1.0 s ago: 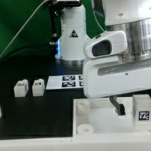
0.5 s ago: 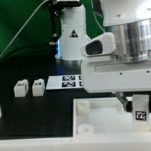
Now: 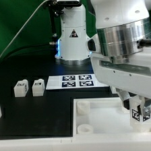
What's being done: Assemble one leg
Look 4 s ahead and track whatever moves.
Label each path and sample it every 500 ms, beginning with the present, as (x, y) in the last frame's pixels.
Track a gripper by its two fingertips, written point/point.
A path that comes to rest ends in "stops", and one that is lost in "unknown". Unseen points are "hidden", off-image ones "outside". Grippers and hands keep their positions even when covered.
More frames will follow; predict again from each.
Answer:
robot gripper: (127, 107)/(142, 113) (135, 108)/(144, 114) (130, 104)/(150, 115) (124, 107)/(150, 110) (129, 109)/(150, 107) (131, 108)/(150, 110) (134, 109)/(149, 114) (139, 110)/(146, 117) (142, 111)/(145, 119)

